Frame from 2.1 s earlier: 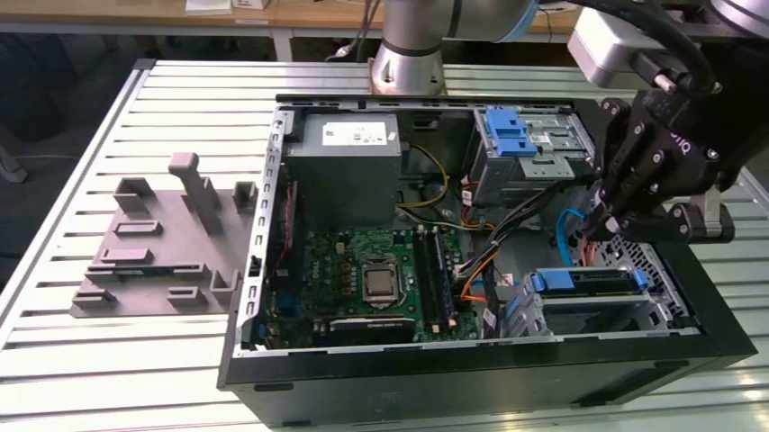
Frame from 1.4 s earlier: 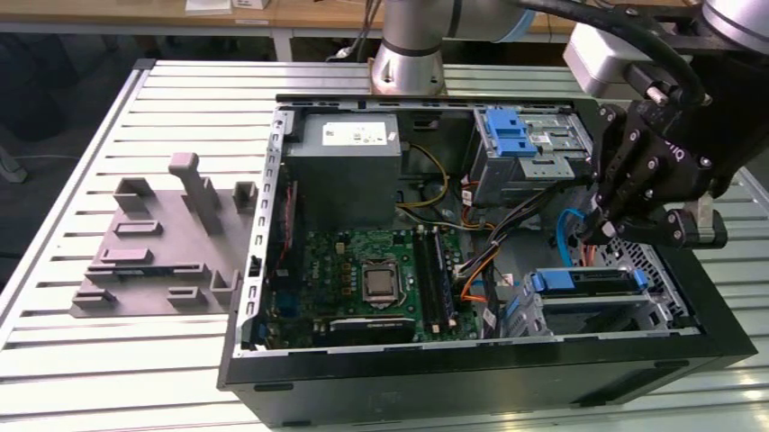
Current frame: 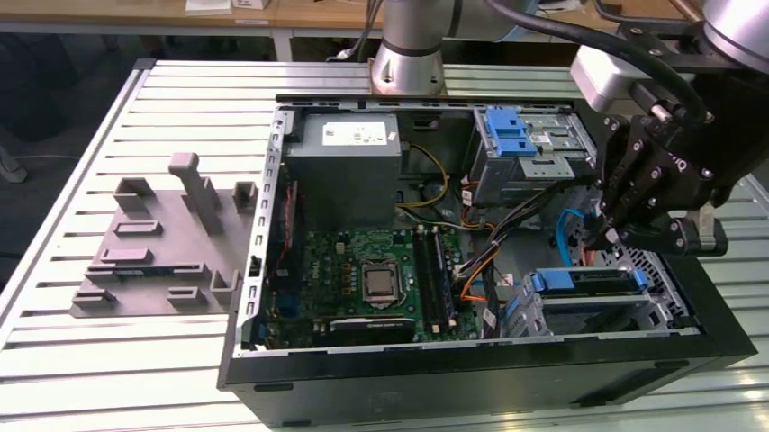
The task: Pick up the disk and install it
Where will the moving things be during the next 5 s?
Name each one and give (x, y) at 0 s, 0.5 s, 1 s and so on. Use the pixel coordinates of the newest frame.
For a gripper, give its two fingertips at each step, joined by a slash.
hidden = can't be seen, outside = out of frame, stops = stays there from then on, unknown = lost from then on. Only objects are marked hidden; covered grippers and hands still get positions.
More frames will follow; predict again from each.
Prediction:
red and black power cable: (589, 248) (595, 245) (599, 243) stops
gripper: (599, 240)/(600, 241) (613, 239)/(614, 240) (627, 237)/(627, 237) (634, 232)/(634, 232) (635, 227)/(635, 228) (639, 225)/(639, 226) (640, 220)/(640, 221) (639, 214)/(639, 214) (639, 212)/(640, 213) (637, 211)/(640, 217) (631, 209)/(638, 222)

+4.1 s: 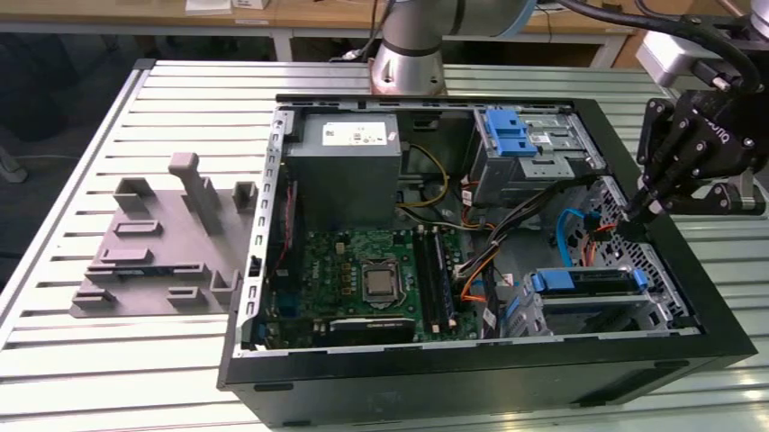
red and black power cable: (604, 240) (604, 240) (603, 240) (602, 240) (598, 240) (595, 240) stops
gripper: (640, 212)/(640, 213) (636, 211)/(639, 217) (631, 210)/(637, 222) (628, 212)/(634, 225) (623, 213)/(629, 224) (622, 214)/(627, 225) (622, 217)/(624, 222) (612, 218)/(614, 223) (612, 219)/(614, 224) (616, 222)/(618, 226) (616, 227)/(618, 232)

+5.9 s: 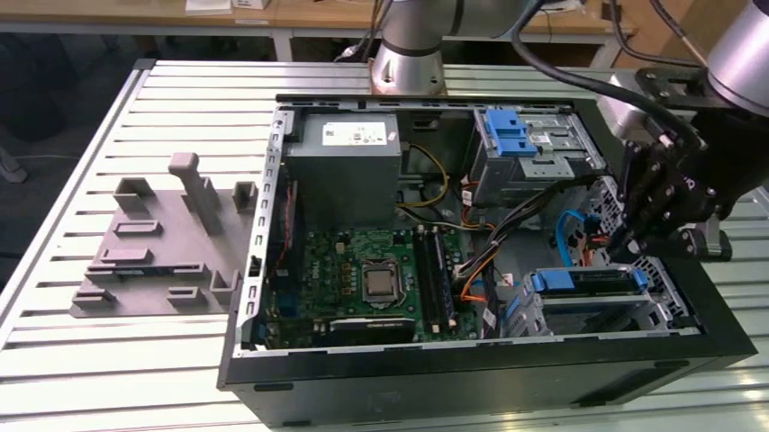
gripper: (621, 247)/(624, 252) (619, 249)/(622, 255) (613, 252)/(616, 257) (612, 252)/(614, 257) (611, 253)/(613, 258) (611, 256)/(614, 261) stops

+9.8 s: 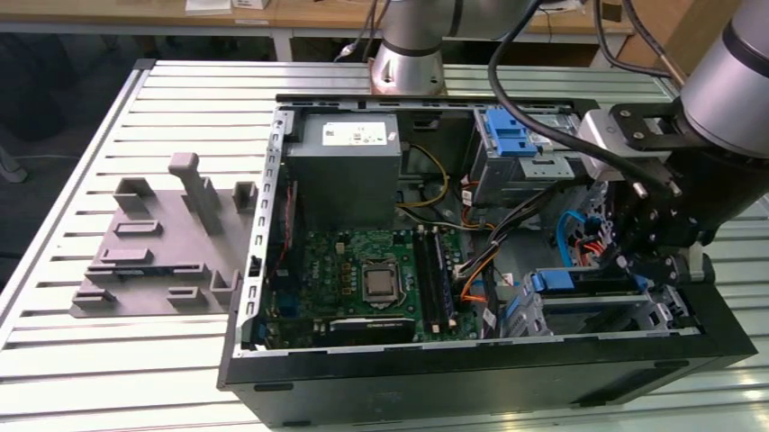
gripper: (614, 262)/(614, 263) (615, 261)/(615, 262) (616, 260)/(617, 260) (618, 258)/(618, 258) (622, 254)/(622, 255) (627, 248)/(628, 248) (631, 243)/(632, 243) (622, 241)/(622, 242) (619, 239)/(619, 240) (614, 232)/(615, 233) (609, 226)/(609, 226)

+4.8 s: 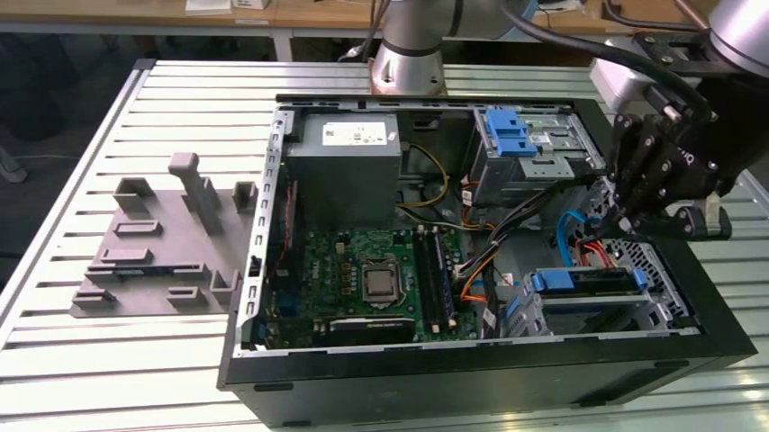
gripper: (612, 229)/(612, 229) (603, 219)/(604, 219) (599, 214)/(600, 215) (597, 211)/(598, 215) (593, 209)/(598, 219) (590, 211)/(596, 223) (588, 214)/(594, 227) (589, 219)/(591, 225) (588, 220)/(591, 225) (589, 223)/(592, 228) (590, 227)/(592, 232)

